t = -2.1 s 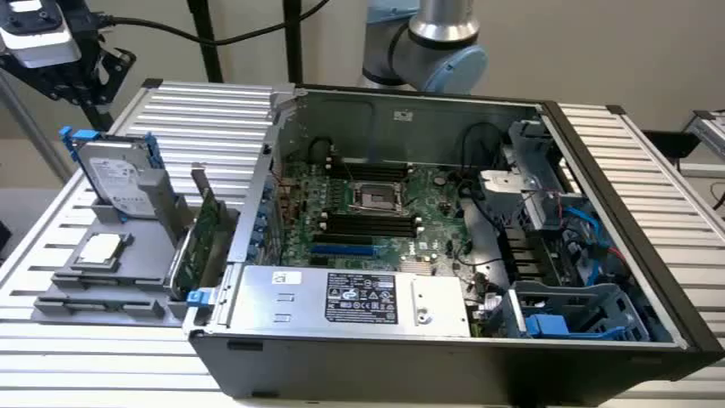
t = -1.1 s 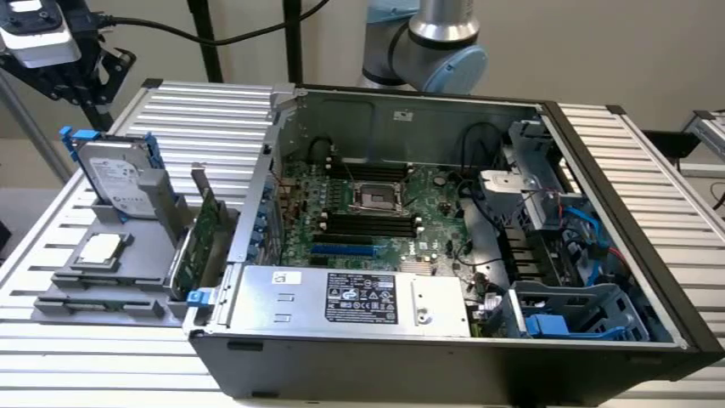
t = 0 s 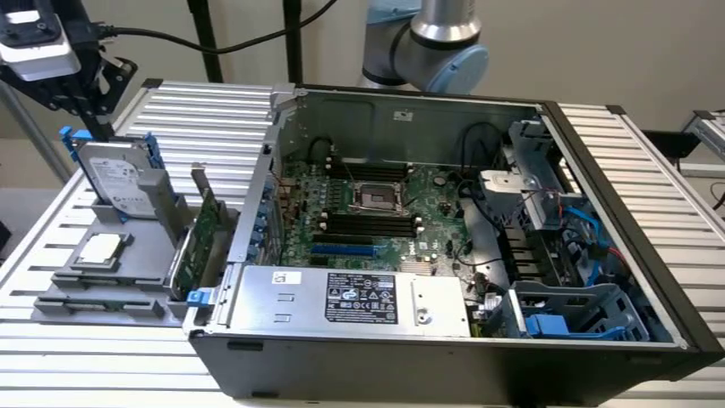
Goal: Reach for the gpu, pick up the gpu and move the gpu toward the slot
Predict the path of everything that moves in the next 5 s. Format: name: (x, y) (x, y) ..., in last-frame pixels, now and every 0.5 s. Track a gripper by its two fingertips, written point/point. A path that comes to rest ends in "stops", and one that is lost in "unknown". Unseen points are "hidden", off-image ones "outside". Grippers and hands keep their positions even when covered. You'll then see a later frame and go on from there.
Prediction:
black robot gripper: (101, 141)/(109, 138) (114, 151)/(121, 149) (127, 161)/(135, 159) (140, 170)/(148, 168) (154, 179)/(161, 177) (164, 186)/(172, 184) (164, 186)/(172, 184) (162, 186)/(174, 184) (158, 186)/(178, 183) (149, 185)/(186, 183) (147, 189)/(189, 186)

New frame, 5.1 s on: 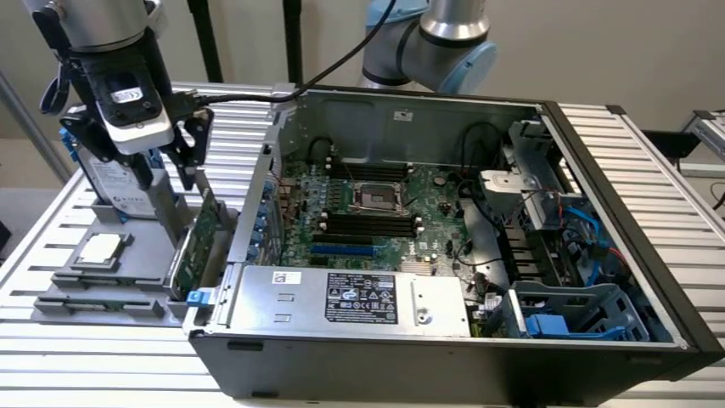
black robot gripper: (146, 189)/(189, 187) (147, 195)/(189, 193) (148, 201)/(189, 198) (149, 206)/(190, 204) (152, 212)/(193, 210) (155, 217)/(195, 215) (157, 222)/(197, 220) (160, 227)/(199, 225) (162, 232)/(201, 230) (165, 236)/(203, 234) (167, 240)/(204, 238)

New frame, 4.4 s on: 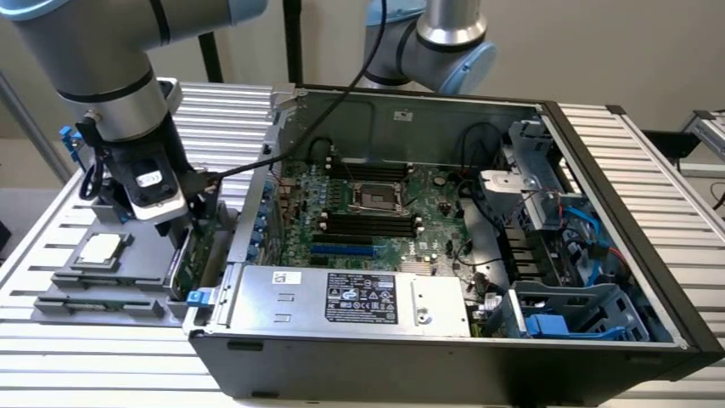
black robot gripper: (164, 236)/(203, 233) (166, 239)/(204, 237) (169, 242)/(204, 239) (172, 243)/(202, 240) (174, 244)/(200, 241) (177, 245)/(198, 242) (180, 246)/(194, 243) (181, 246)/(193, 243) (181, 246)/(193, 243) (180, 243)/(192, 239) (178, 235)/(191, 232)

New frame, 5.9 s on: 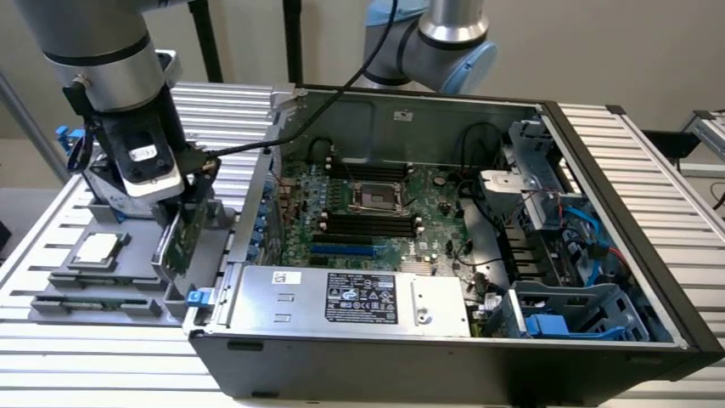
green graphics card: (185, 224) (183, 212) (183, 201) (183, 190) (190, 180) (201, 170) (212, 160) (231, 152) (253, 152) (275, 152) (297, 153)
black robot gripper: (173, 221)/(188, 218) (173, 207)/(188, 203) (173, 192)/(189, 189) (172, 179)/(190, 175) (178, 165)/(197, 162) (189, 151)/(209, 149) (201, 138)/(221, 136) (222, 133)/(242, 133) (246, 133)/(266, 133) (268, 133)/(289, 135) (291, 135)/(312, 137)

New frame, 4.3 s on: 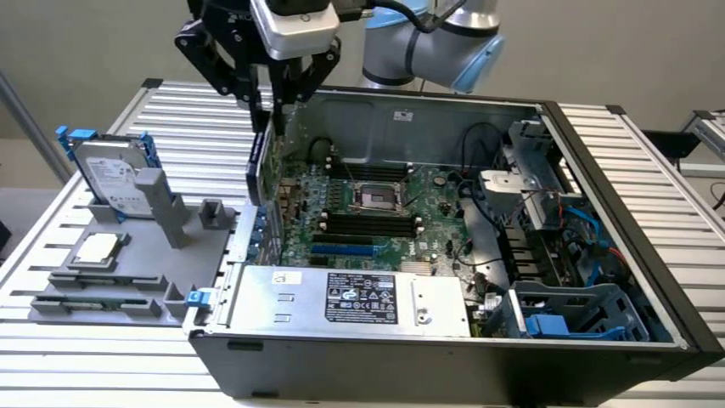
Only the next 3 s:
green graphics card: (266, 152) (288, 153) (312, 154) (336, 155) (359, 157) (381, 158) (399, 160)
black robot gripper: (259, 133)/(280, 134) (282, 134)/(302, 136) (305, 137)/(326, 139) (328, 139)/(349, 142) (351, 141)/(372, 144) (372, 143)/(392, 146) (390, 144)/(409, 147)

